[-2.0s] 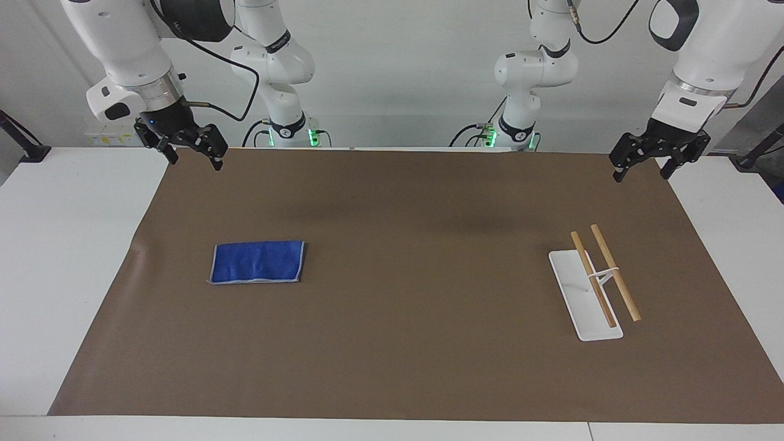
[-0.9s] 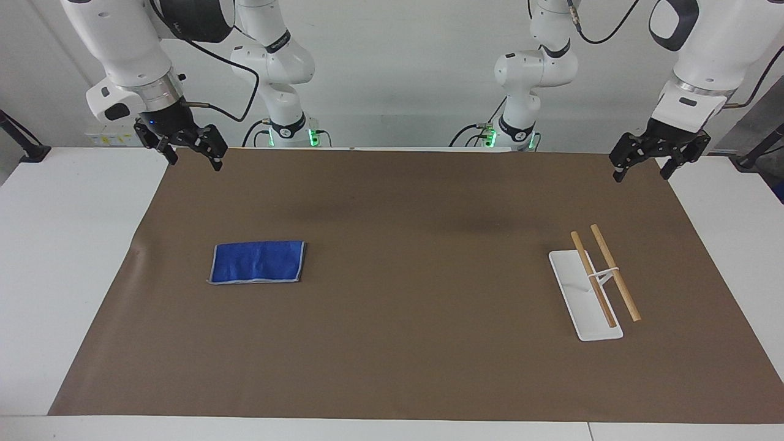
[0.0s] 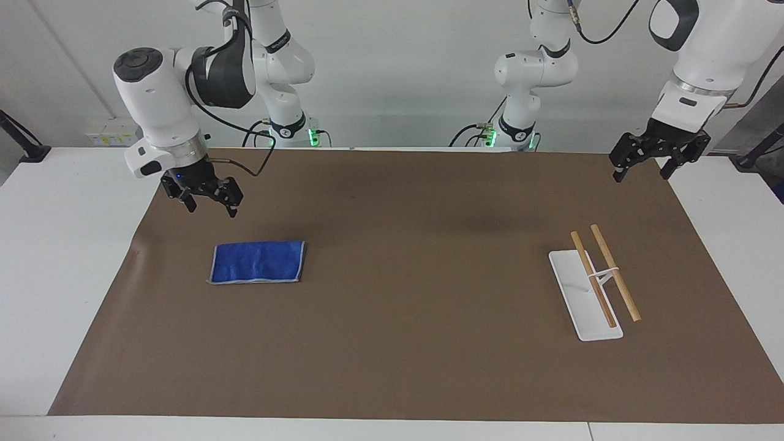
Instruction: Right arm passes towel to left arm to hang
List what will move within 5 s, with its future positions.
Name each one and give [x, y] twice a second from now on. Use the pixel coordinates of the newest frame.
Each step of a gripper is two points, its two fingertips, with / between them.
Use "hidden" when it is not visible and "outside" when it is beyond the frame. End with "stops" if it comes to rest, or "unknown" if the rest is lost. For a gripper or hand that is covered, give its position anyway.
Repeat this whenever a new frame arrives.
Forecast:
blue towel: [257, 262] [257, 262] [257, 262] [257, 262] [257, 262] [256, 263] [259, 265] [298, 262] [339, 252] [380, 229] [408, 210]
robot's right gripper: [195, 210]/[233, 214] [211, 237]/[247, 241] [236, 255]/[269, 257] [241, 259]/[274, 260] [243, 261]/[275, 261] [250, 262]/[267, 262] [259, 262]/[261, 262] [292, 251]/[294, 250] [335, 239]/[337, 239] [378, 220]/[380, 220] [407, 198]/[409, 198]

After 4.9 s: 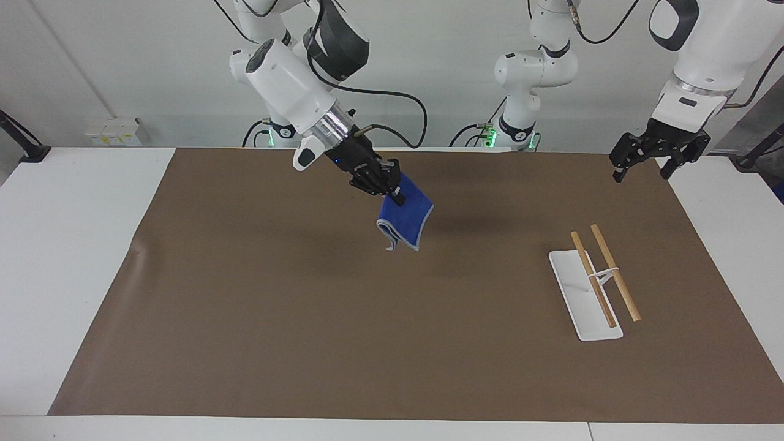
robot's left gripper: [620, 179]/[664, 176] [619, 180]/[661, 176] [586, 190]/[620, 181] [530, 196]/[546, 178] [489, 199]/[487, 182] [463, 197]/[455, 183] [459, 204]/[448, 191] [447, 218]/[435, 205] [448, 218]/[436, 206] [435, 216]/[428, 207] [432, 216]/[429, 211]

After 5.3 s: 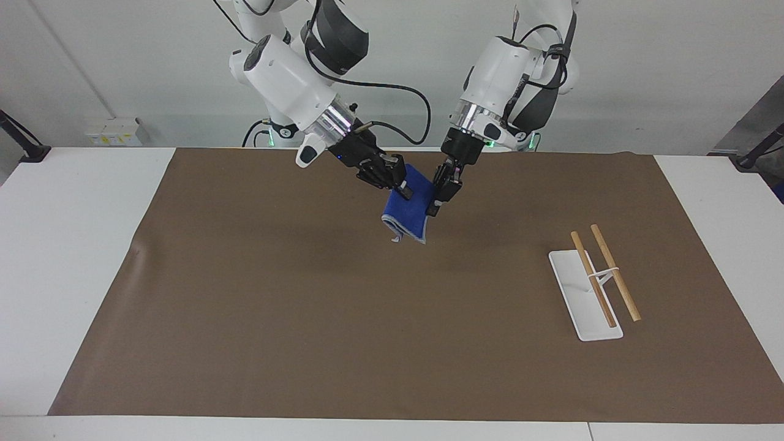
blue towel: [409, 205] [410, 206] [439, 228] [507, 246] [578, 258] [607, 261] [616, 262] [609, 270] [605, 272] [599, 273] [595, 273]
robot's left gripper: [431, 215]/[430, 214] [433, 216]/[432, 215] [452, 225]/[452, 224] [536, 250]/[536, 250] [610, 256]/[610, 256] [666, 253]/[665, 252] [670, 257]/[670, 256] [660, 270]/[660, 269] [650, 270]/[649, 269] [639, 273]/[639, 273] [647, 278]/[630, 265]
robot's right gripper: [408, 196]/[409, 196] [408, 196]/[409, 196] [359, 197]/[381, 197] [295, 191]/[328, 194] [270, 189]/[305, 193] [239, 186]/[275, 189] [213, 171]/[253, 175] [193, 162]/[234, 168] [189, 159]/[230, 166] [184, 162]/[226, 168] [190, 162]/[232, 167]

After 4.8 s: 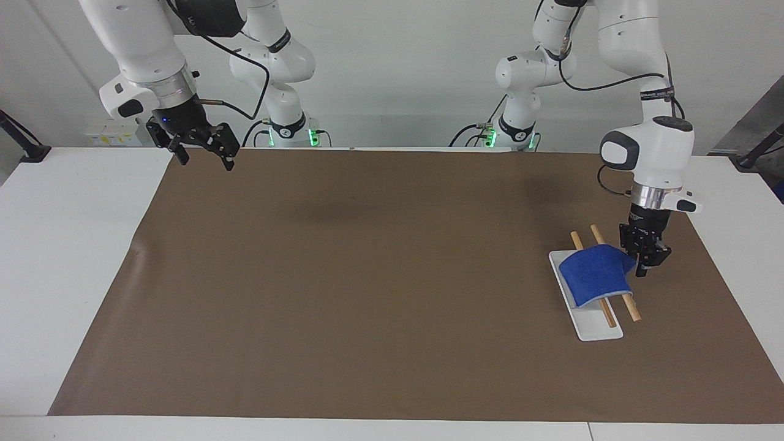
robot's left gripper: [641, 276]/[633, 269] [650, 278]/[631, 261] [659, 273]/[647, 253] [668, 257]/[664, 237] [660, 225]/[668, 206] [637, 197]/[662, 185] [643, 178]/[673, 171] [641, 175]/[678, 171] [649, 172]/[691, 168] [650, 178]/[697, 175] [651, 181]/[695, 175]

